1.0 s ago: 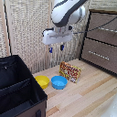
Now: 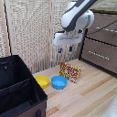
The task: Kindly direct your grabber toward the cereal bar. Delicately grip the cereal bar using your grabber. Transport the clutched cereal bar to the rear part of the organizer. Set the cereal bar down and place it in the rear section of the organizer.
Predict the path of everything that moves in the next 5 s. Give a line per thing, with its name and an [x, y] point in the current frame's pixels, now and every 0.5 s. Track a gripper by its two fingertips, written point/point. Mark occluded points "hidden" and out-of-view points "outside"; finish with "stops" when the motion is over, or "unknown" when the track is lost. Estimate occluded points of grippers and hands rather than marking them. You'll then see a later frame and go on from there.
yellow cereal bar box: [70, 72] [70, 72] [70, 72] [70, 72] [71, 72] [72, 68] [74, 53] [72, 42] [65, 35] [52, 31] [38, 29]
gripper: [71, 51]/[62, 52] [75, 56]/[67, 57] [75, 63]/[68, 65] [75, 68]/[69, 70] [74, 70]/[71, 71] [74, 65]/[72, 66] [75, 50]/[73, 51] [74, 39]/[71, 39] [66, 32]/[63, 32] [53, 28]/[50, 27] [38, 25]/[35, 24]

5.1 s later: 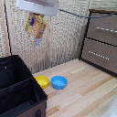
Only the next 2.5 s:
yellow cereal bar box: [35, 28] [30, 28] [26, 27] [20, 30] [14, 38] [10, 48]
gripper: [35, 25]/[32, 24] [30, 24]/[26, 23] [30, 23]/[26, 21] [22, 26]/[19, 24] [16, 33]/[13, 31] [12, 42]/[9, 41]

